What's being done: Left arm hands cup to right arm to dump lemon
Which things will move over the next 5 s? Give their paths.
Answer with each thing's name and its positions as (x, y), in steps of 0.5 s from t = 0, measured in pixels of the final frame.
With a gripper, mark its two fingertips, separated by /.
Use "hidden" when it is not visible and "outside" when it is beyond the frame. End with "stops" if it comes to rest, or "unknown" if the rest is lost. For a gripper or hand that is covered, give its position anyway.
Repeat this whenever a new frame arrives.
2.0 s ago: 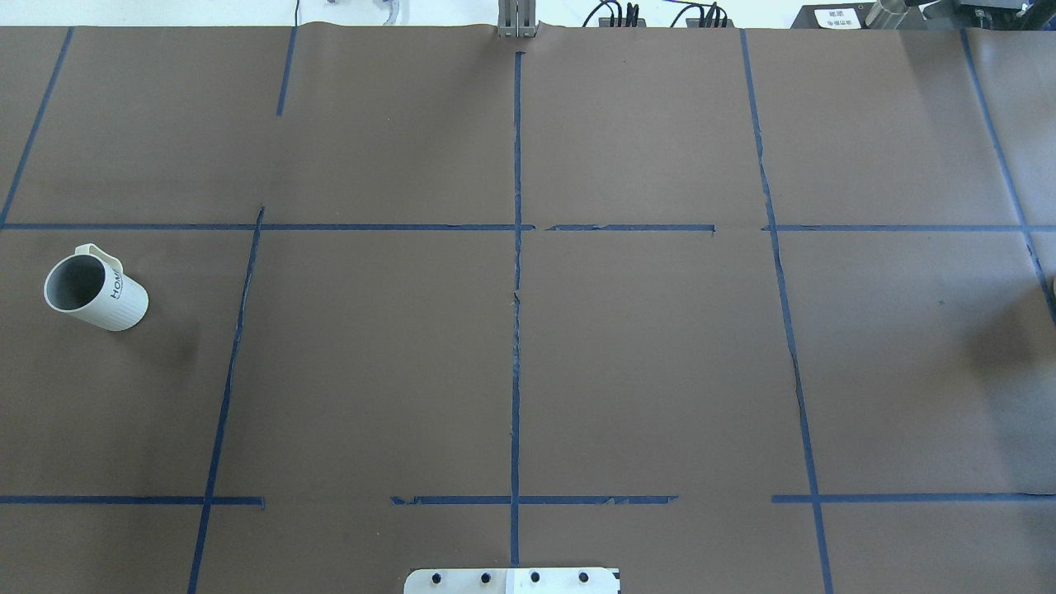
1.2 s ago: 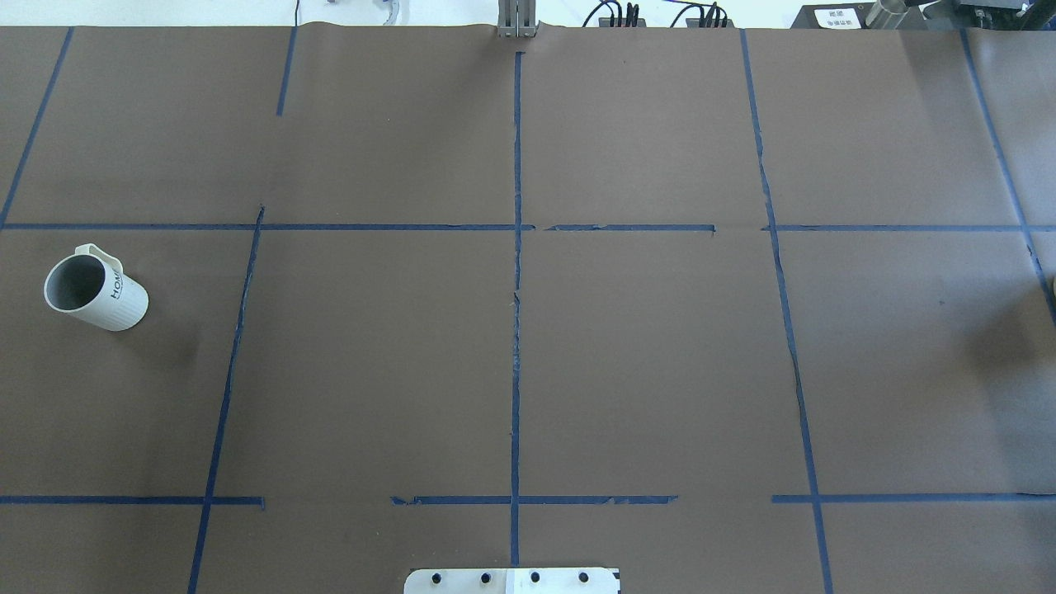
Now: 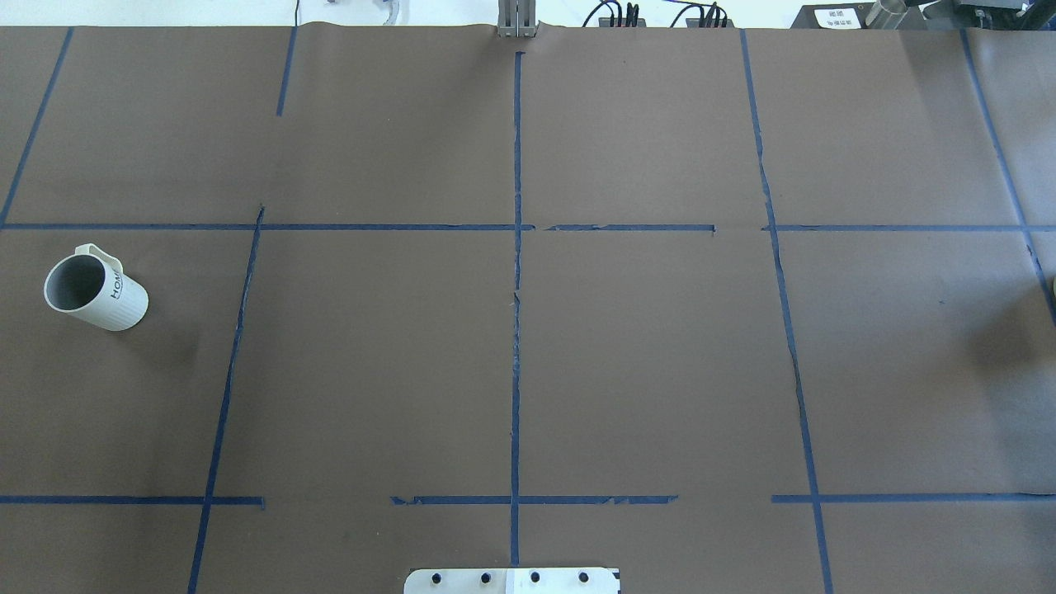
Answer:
white mug: (97, 290) (97, 290) (97, 290) (97, 290) (97, 290) (97, 290) (97, 290) (115, 279) (166, 244) (248, 218) (322, 220)
robot's left gripper: outside outside outside outside outside/(46, 271) (3, 273)/(62, 276) (26, 279)/(74, 281) (68, 279)/(70, 279) (112, 240)/(115, 239) (210, 225)/(213, 224) (310, 213)/(314, 212)
robot's right gripper: outside outside outside outside outside outside outside outside (1050, 322)/outside (856, 271)/(903, 250) (657, 289)/(709, 262)

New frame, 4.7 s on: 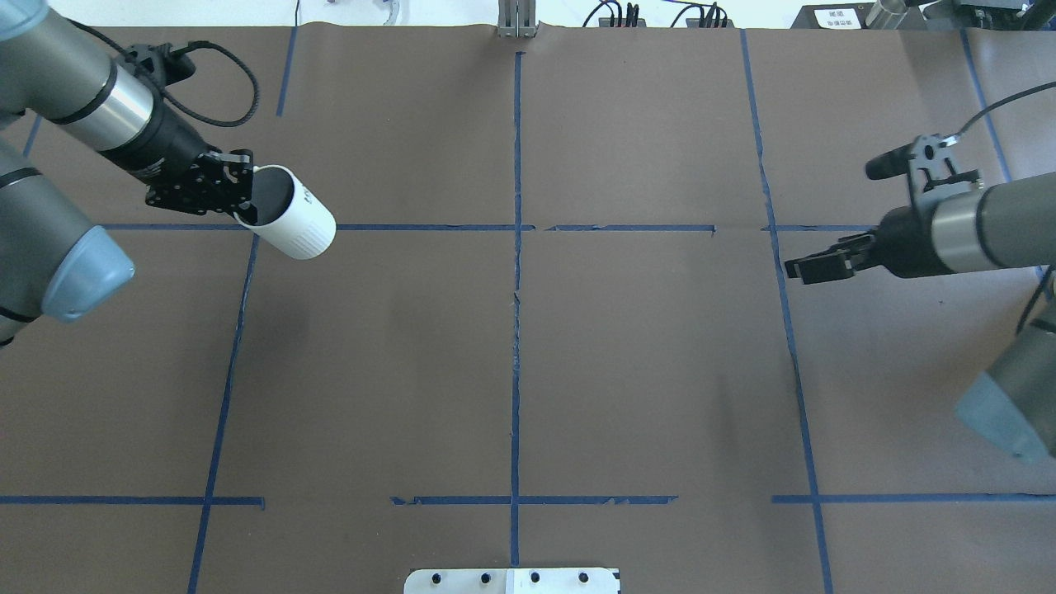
white mug: (287, 211) (341, 225) (395, 239) (445, 264) (462, 285) (479, 306) (494, 324) (495, 327) (532, 317) (569, 308) (614, 297)
yellow lemon: hidden hidden hidden hidden hidden hidden (494, 337) (497, 338) (531, 330) (566, 323) (599, 315)
robot's left gripper: (250, 218)/(253, 217) (328, 214)/(332, 213) (366, 234)/(369, 234) (406, 268)/(409, 267) (434, 299)/(438, 299) (448, 320)/(452, 320) (452, 336)/(456, 335) (455, 342)/(459, 341) (438, 345)/(481, 337) (394, 299)/(477, 279) (372, 291)/(454, 266)
robot's right gripper: (782, 270)/(831, 247) (597, 308)/(653, 277) (499, 347)/(564, 311) (480, 354)/(545, 311) (467, 353)/(532, 310) (462, 351)/(527, 307) (464, 351)/(529, 308) (466, 355)/(526, 314) (469, 355)/(526, 314) (489, 350)/(547, 311) (578, 324)/(637, 296)

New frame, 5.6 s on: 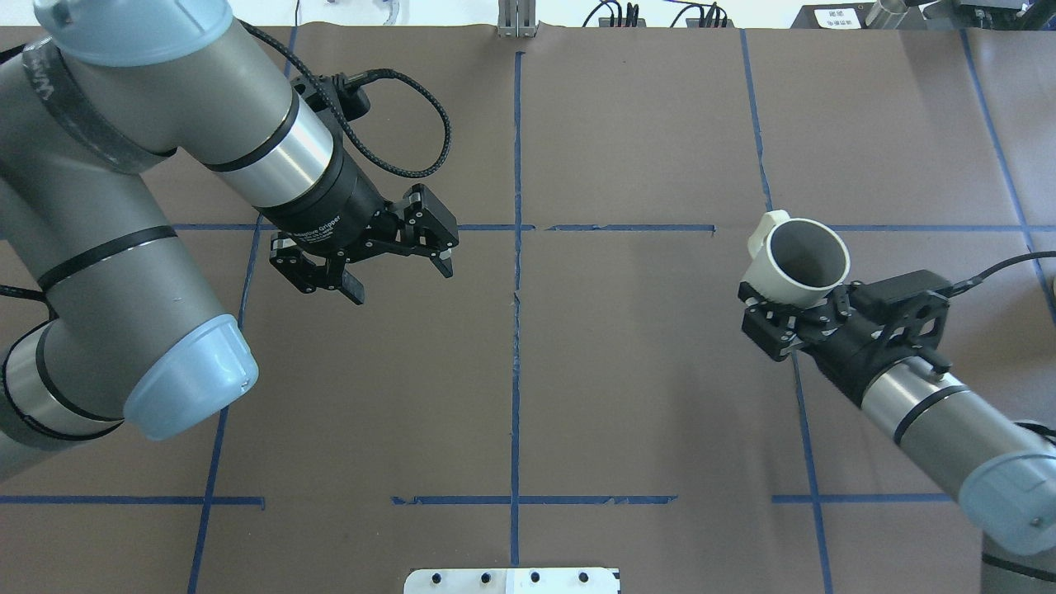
white mug: (795, 261) (934, 238) (1040, 241) hidden hidden hidden hidden hidden hidden hidden hidden
robot's right gripper: (741, 286)/(799, 272) (876, 262)/(928, 260) (1029, 245)/outside outside outside outside outside outside outside outside outside

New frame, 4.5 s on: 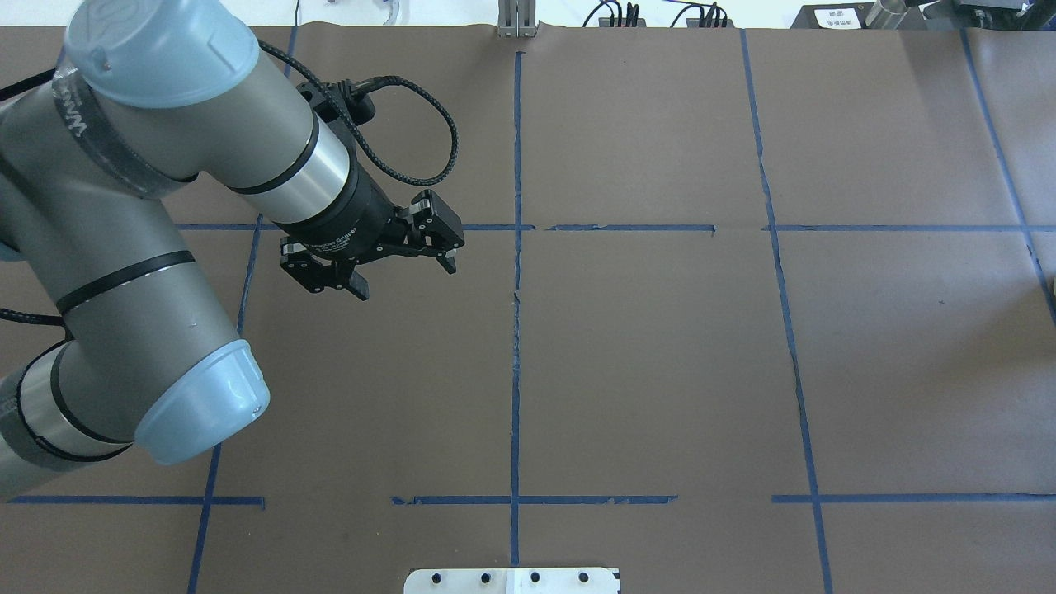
white mug: hidden hidden hidden hidden hidden hidden (804, 138) (693, 187) (610, 225) (567, 247) (525, 269)
robot's left gripper: (369, 291)/(448, 267) (367, 285)/(446, 261) (369, 287)/(447, 264) (369, 288)/(447, 265) (369, 289)/(447, 265) (368, 289)/(447, 265) (369, 289)/(447, 266) (369, 286)/(448, 262) (379, 275)/(458, 251) (392, 265)/(470, 240) (423, 252)/(500, 226)
robot's right gripper: outside outside outside outside outside/(1016, 114) (893, 91)/(890, 144) (758, 127)/(782, 165) (621, 186)/(668, 209) (556, 251)/(614, 258) (517, 282)/(579, 278) (490, 295)/(552, 282)

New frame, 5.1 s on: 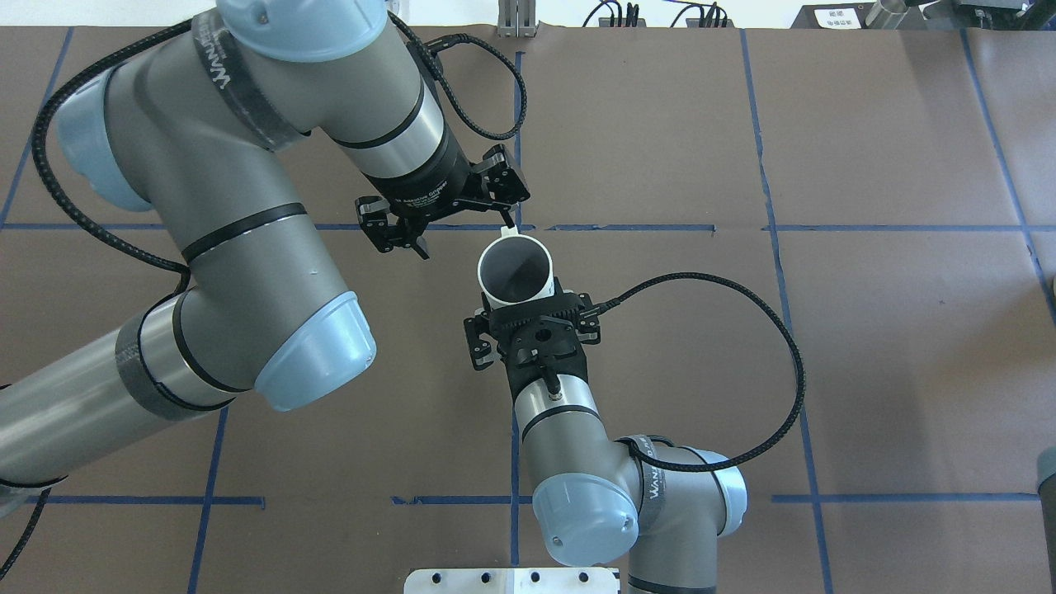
white mug: (515, 274) (509, 277) (500, 276) (500, 272) (500, 269) (499, 266) (493, 255) (467, 249) (347, 278) (192, 288) (75, 293)
robot's left gripper: (427, 251)/(504, 224) (431, 264)/(502, 239) (442, 283)/(503, 263) (441, 286)/(488, 271) (446, 285)/(482, 274) (463, 281)/(467, 280) (463, 279)/(467, 278) (425, 257)/(429, 256) (308, 284)/(311, 283) (135, 284)/(138, 284) (20, 283)/(24, 284)
robot's right gripper: (488, 296)/(550, 282) (485, 296)/(546, 280) (476, 293)/(538, 274) (475, 289)/(538, 271) (474, 288)/(537, 271) (474, 291)/(540, 272) (478, 312)/(546, 291) (490, 328)/(558, 306) (559, 326)/(628, 304) (591, 319)/(657, 296) (644, 281)/(708, 261)

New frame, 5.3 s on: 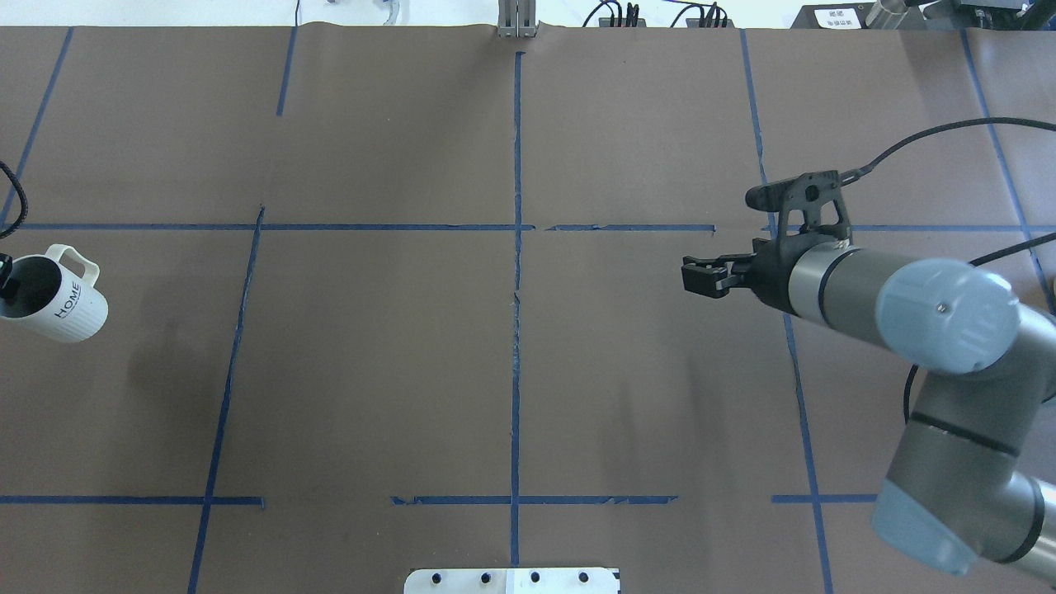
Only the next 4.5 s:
white mug: (53, 297) (56, 302) (67, 309) (73, 312) stops
robot's left gripper: (4, 288)/(7, 288) (7, 297)/(10, 297) (24, 304)/(27, 304) (28, 304)/(33, 304) (6, 297)/(46, 300) outside outside outside outside outside
robot's right gripper: (686, 264)/(749, 247) (763, 238)/(823, 231) (774, 231)/(834, 225) (776, 229)/(836, 223) (804, 217)/(863, 215) (917, 205)/(981, 213) (1054, 265)/outside outside outside outside

